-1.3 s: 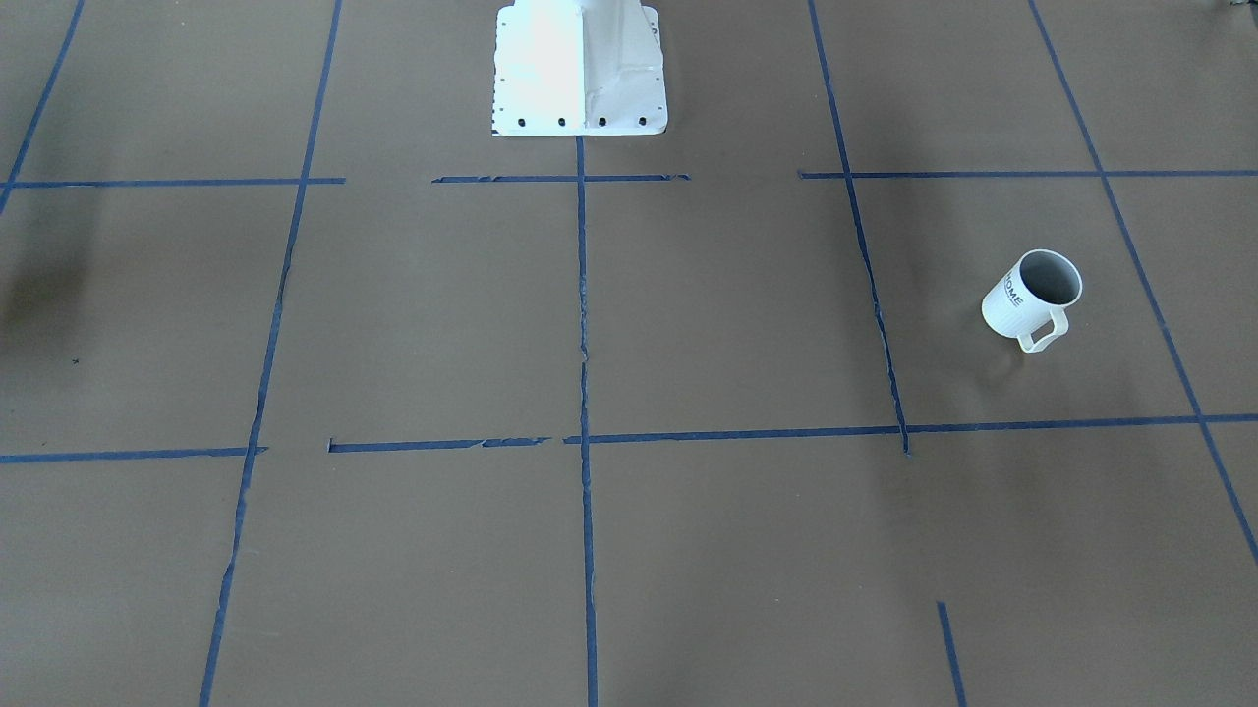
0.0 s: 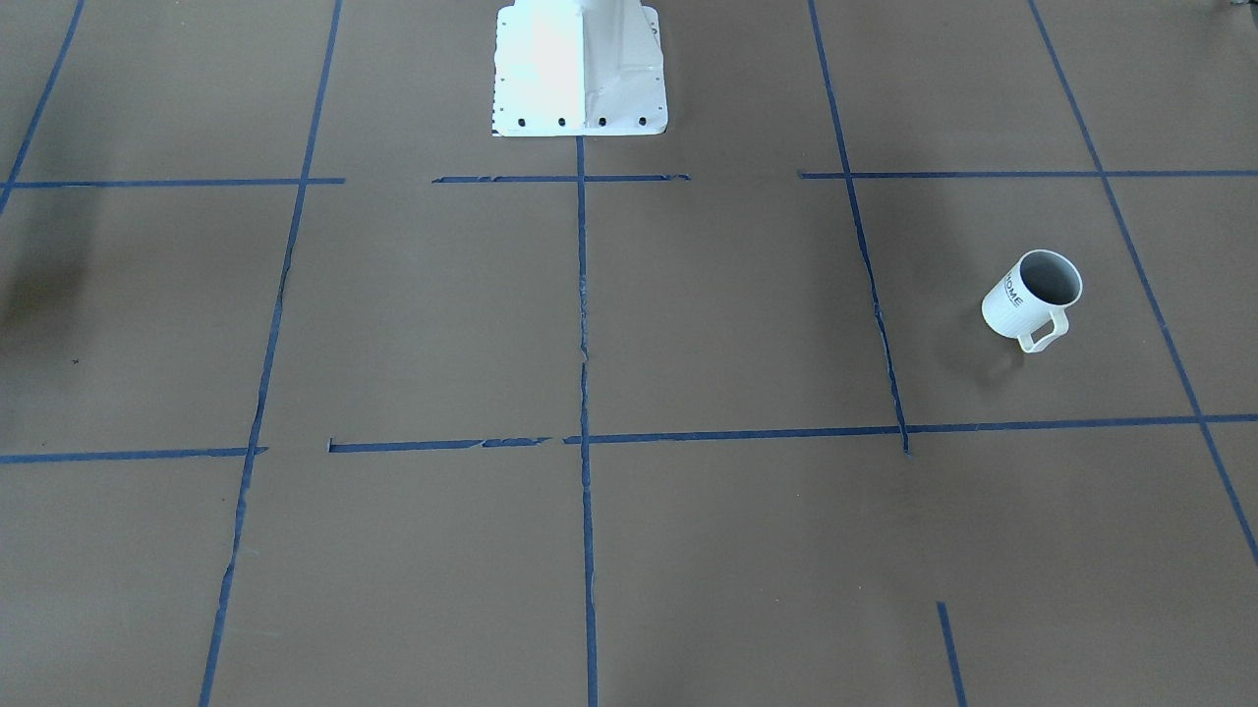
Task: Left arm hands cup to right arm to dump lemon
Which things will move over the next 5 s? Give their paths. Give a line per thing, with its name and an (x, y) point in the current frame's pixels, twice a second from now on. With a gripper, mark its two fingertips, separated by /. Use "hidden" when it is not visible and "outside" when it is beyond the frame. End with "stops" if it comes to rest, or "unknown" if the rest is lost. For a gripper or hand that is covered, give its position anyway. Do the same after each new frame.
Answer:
white mug: (1032, 298) (1032, 298) (1032, 298) (1032, 298) (1030, 296) (1027, 294) (999, 294) (928, 296) (860, 299) (811, 300) (763, 296)
robot's left gripper: outside outside/(1189, 262) (1146, 275)/(1090, 274) (1103, 275)/(1058, 276) (1081, 277)/(1045, 277) (1062, 278)/(1059, 278) (1050, 279)/(1047, 279) (991, 274)/(988, 275) (896, 268)/(893, 269) (824, 263)/(822, 265) (760, 255)/(758, 258)
robot's right gripper: outside outside outside outside outside outside outside outside (206, 301)/(118, 372) (461, 285)/(389, 347) (588, 222)/(522, 273)

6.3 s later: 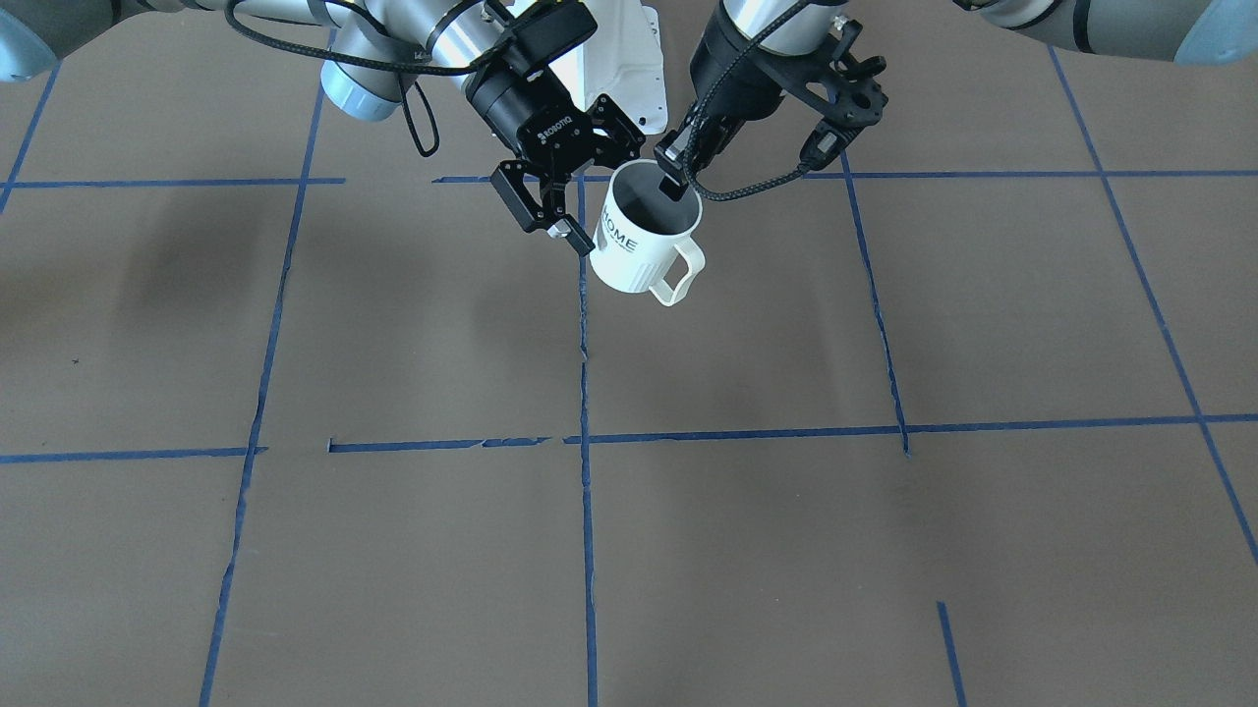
white mug: (647, 230) (639, 219) (631, 209) (595, 230) (520, 281) (361, 311) (177, 288) (39, 271) hidden hidden hidden
robot's left gripper: (672, 189)/(669, 191) (661, 169)/(659, 171) (683, 151)/(657, 164) (832, 170)/(766, 193) (1008, 244)/(931, 247) (1132, 273)/(1046, 269) (1143, 275)/(1062, 279) (1138, 272)/(1059, 281) (1133, 273)/(1053, 282) (1129, 282)/(1048, 289) (1128, 282)/(1047, 289)
robot's right gripper: (650, 202)/(592, 251) (650, 202)/(592, 251) (649, 205)/(596, 248) (643, 209)/(589, 252) (552, 284)/(480, 325) (374, 365)/(286, 393) (157, 314)/(69, 338) (31, 254)/outside outside outside outside

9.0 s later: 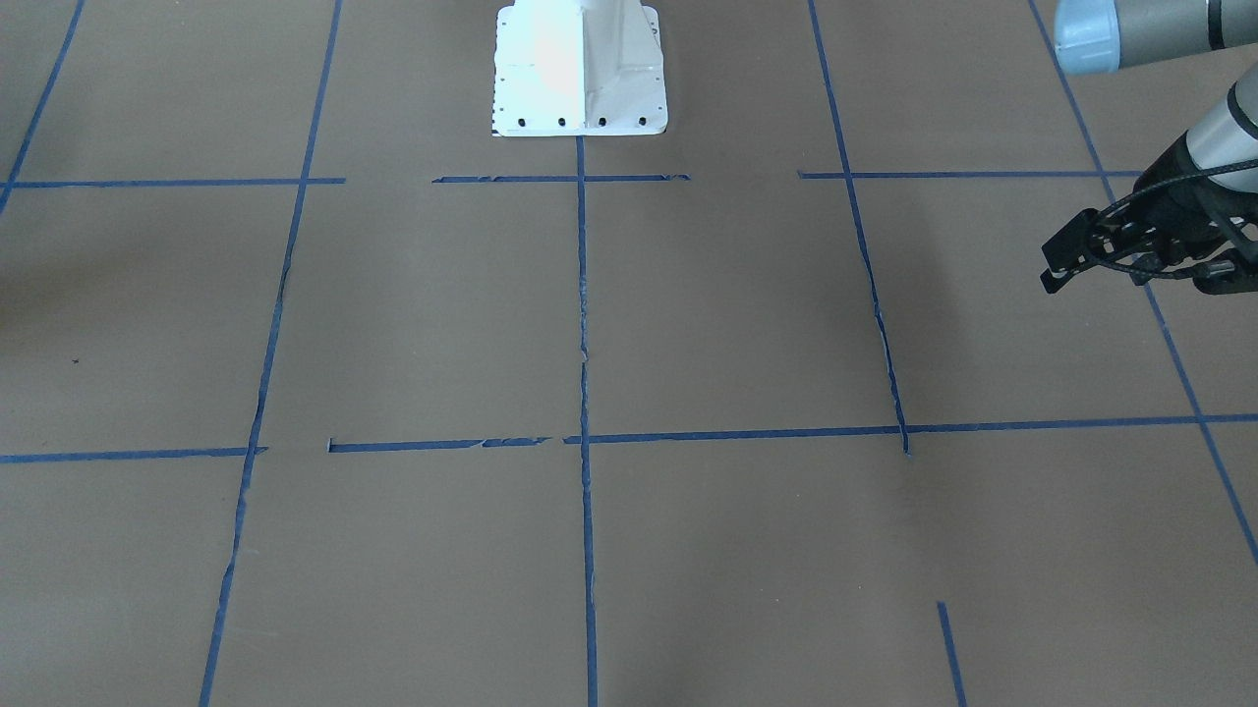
white mug: hidden hidden hidden hidden hidden hidden (90, 438) (373, 416) (547, 378) (610, 341) (645, 308)
robot's left gripper: (1129, 279)/(1048, 286) (1128, 279)/(1047, 286) (1125, 280)/(1044, 286) (1100, 285)/(1017, 286) (1053, 283)/(969, 281) (961, 279)/(881, 268) (941, 266)/(859, 264) (890, 263)/(827, 274) (825, 265)/(766, 281) (766, 258)/(714, 273) (741, 256)/(692, 270)
robot's right gripper: outside outside outside outside outside outside (97, 414)/(0, 465) (451, 432)/(367, 467) (588, 379)/(514, 402) (650, 338)/(582, 360) (674, 311)/(609, 334)

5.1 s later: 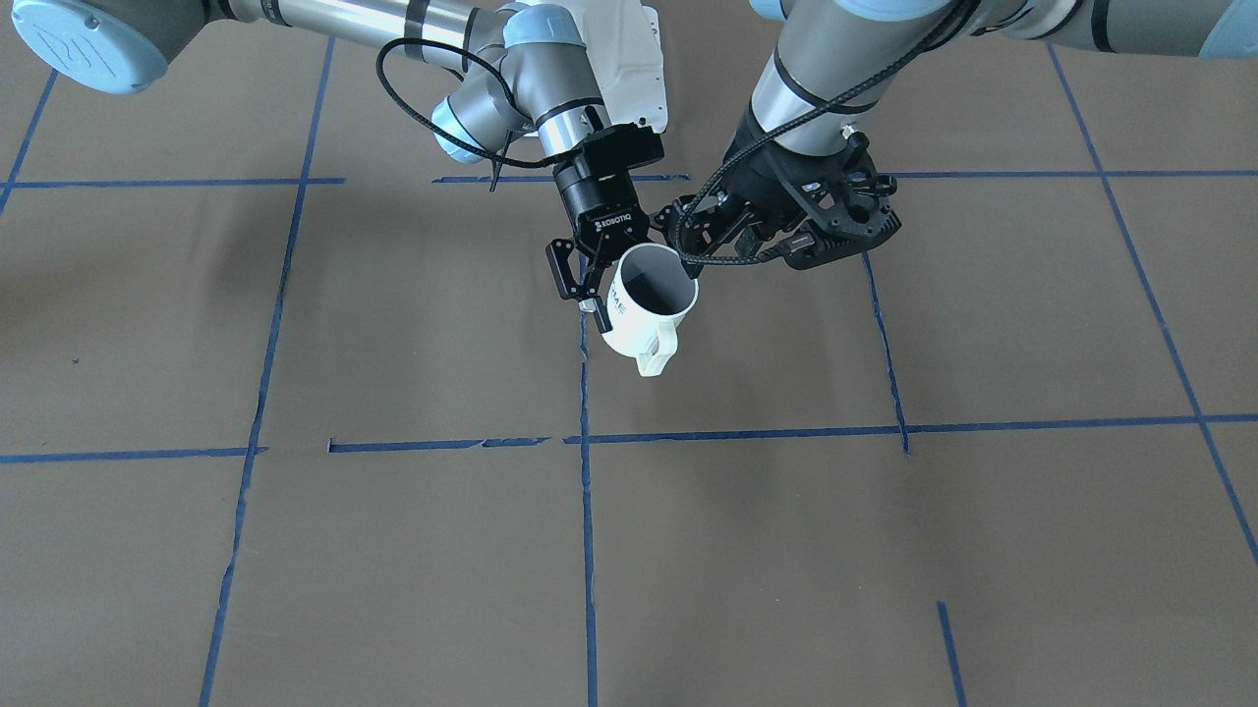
white mug: (649, 304) (652, 301) (656, 297) (657, 295) (659, 293) (661, 296) (664, 301) (676, 331) (764, 330) (854, 327) (928, 317)
robot's left gripper: (739, 257)/(690, 270) (727, 259)/(681, 271) (719, 262)/(681, 273) (714, 272)/(687, 278) (708, 271)/(681, 277) (696, 274)/(693, 275) (699, 278)/(696, 279) (713, 306)/(710, 306) (792, 354)/(789, 355) (909, 332)/(907, 333) (1006, 275)/(1003, 275)
robot's right gripper: (675, 309)/(610, 332) (680, 301)/(616, 325) (682, 298)/(618, 321) (683, 296)/(619, 320) (684, 295)/(620, 319) (687, 293)/(622, 317) (688, 290)/(618, 316) (687, 288)/(617, 314) (686, 281)/(617, 308) (668, 325)/(595, 358) (584, 423)/(502, 458)

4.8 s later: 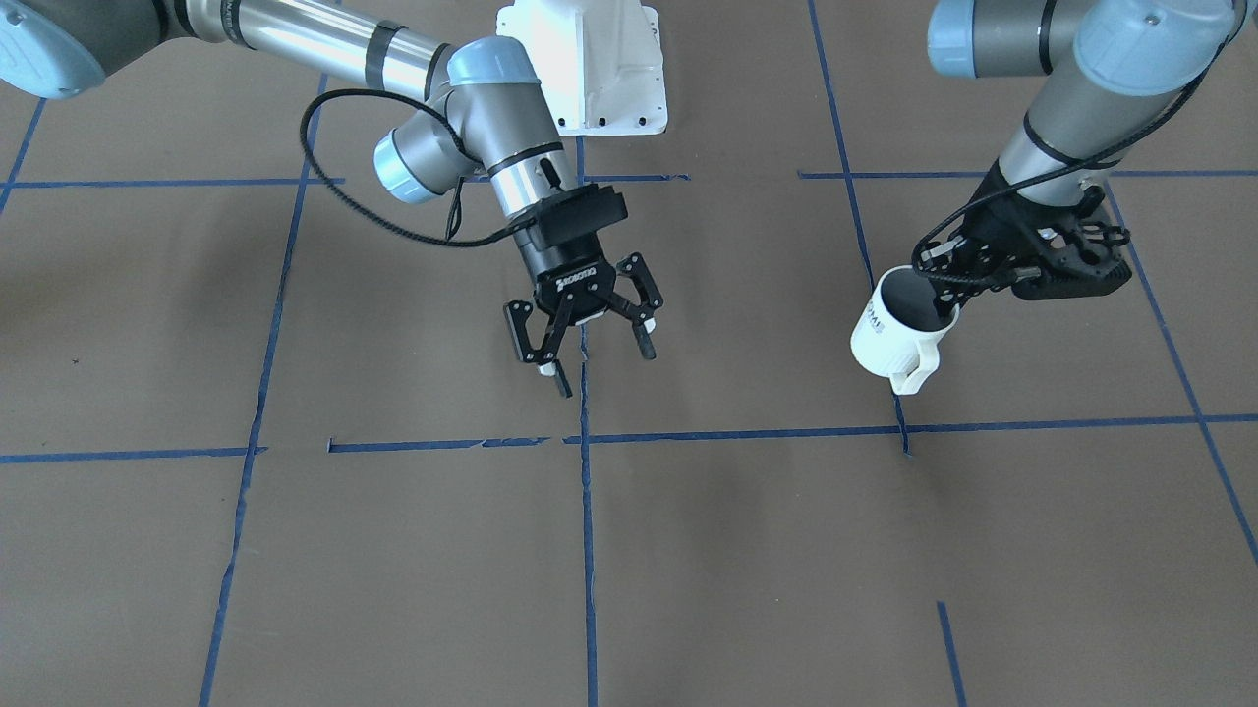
white mug: (904, 326) (959, 305) (1013, 284) (1043, 280) (1045, 293) (1045, 299) stops
robot's left gripper: (963, 298)/(960, 298) (1052, 260)/(1049, 260) (1079, 252)/(1076, 252) (1082, 275)/(1080, 275) (1083, 281)/(1081, 281) (1082, 288)/(1078, 289) (1086, 290)/(1050, 289) (1191, 279)/(1121, 270) outside outside outside
robot's right gripper: (627, 386)/(548, 421) (520, 450)/(434, 483) (321, 463)/(225, 499) (165, 439)/(65, 478) (117, 419)/(16, 461) (112, 409)/(11, 450) (111, 408)/(11, 449) (105, 406)/(6, 445) (61, 407)/outside outside outside

